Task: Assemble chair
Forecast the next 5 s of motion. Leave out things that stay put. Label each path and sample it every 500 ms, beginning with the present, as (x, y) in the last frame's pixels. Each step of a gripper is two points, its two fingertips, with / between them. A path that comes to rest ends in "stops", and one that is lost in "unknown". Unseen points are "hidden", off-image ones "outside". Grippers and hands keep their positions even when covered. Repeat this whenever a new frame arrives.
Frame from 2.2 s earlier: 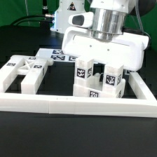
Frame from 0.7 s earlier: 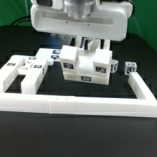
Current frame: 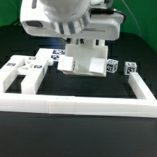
white chair seat with legs: (85, 59) (81, 65) (84, 65) stops
gripper: (71, 41)/(81, 41) (63, 44)/(79, 47) (56, 47)/(80, 51) (52, 46)/(76, 51) (48, 54)/(73, 59) (43, 56)/(69, 60) (35, 62)/(63, 63) (26, 60)/(55, 61) (24, 68)/(52, 68) (23, 71)/(50, 72) (18, 80)/(46, 80)

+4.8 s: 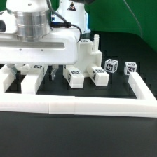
white chair backrest: (24, 72) (24, 72) (23, 72) (22, 71) (24, 64) (30, 50) (32, 43) (44, 36) (55, 29) (69, 26) (81, 28)
gripper: (20, 79)/(47, 79) (18, 80)/(45, 81) (19, 84)/(46, 85) (21, 84)/(39, 84) (32, 78)/(44, 78) (38, 55)/(50, 55) (38, 53)/(51, 53) (52, 35)/(64, 35) (52, 35)/(65, 34) (88, 31)/(100, 31) (90, 31)/(102, 31)

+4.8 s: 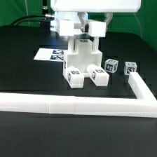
white chair seat with legs: (84, 65) (84, 65) (84, 65) (85, 65) (85, 65) (80, 65) (74, 65) (70, 65) (67, 66) (66, 66) (66, 66)
white chair backrest: (80, 27) (84, 28) (82, 29) (84, 30) (84, 31) (79, 37) (73, 41) (69, 42) (66, 44) (64, 45) (64, 45)
gripper: (88, 32)/(100, 32) (95, 32)/(107, 32) (93, 34)/(104, 33) (96, 34)/(106, 34) (96, 37)/(106, 37) (93, 42)/(103, 42) (82, 48)/(92, 48) (75, 52)/(85, 52) (68, 53)/(90, 52) (67, 53)/(90, 52) (71, 39)/(95, 38)

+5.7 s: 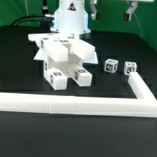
gripper: (98, 20)/(124, 21) (100, 22)/(125, 23) (109, 27)/(134, 28) (119, 34)/(142, 35) (122, 40)/(146, 40) (121, 51)/(144, 51) (120, 53)/(144, 53) (125, 59)/(148, 59) (127, 62)/(150, 62) (122, 68)/(145, 68) (120, 71)/(142, 72)

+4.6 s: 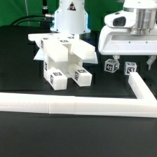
white tagged cube nut: (130, 68) (130, 68) (131, 68) (128, 44) (124, 35) (113, 29) (98, 24) (89, 24) (83, 26) (81, 27) (80, 28)
gripper: (122, 70)/(144, 70) (122, 71)/(140, 72) (127, 71)/(136, 71) (124, 45)/(134, 45) (121, 40)/(131, 39) (102, 26)/(113, 26) (98, 30)/(108, 30) (82, 27)/(92, 27) (76, 30)/(86, 30) stops

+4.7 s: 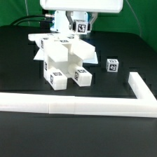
white chair backrest: (64, 45) (64, 45) (64, 45) (65, 45) (65, 45) (65, 45) (65, 45) (65, 45) (66, 45) (67, 46) (68, 46)
white tagged cube nut: (81, 27) (79, 28) (79, 29) (79, 30) (79, 30) (79, 32) stops
gripper: (75, 30)/(85, 30) (73, 31)/(83, 31) (74, 32)/(84, 32) (73, 32)/(83, 33) (73, 33)/(83, 33) (73, 35)/(83, 35) (73, 35)/(83, 35) (73, 35)/(83, 35) (73, 35)/(84, 36) (75, 35)/(84, 36) (76, 35)/(83, 36)

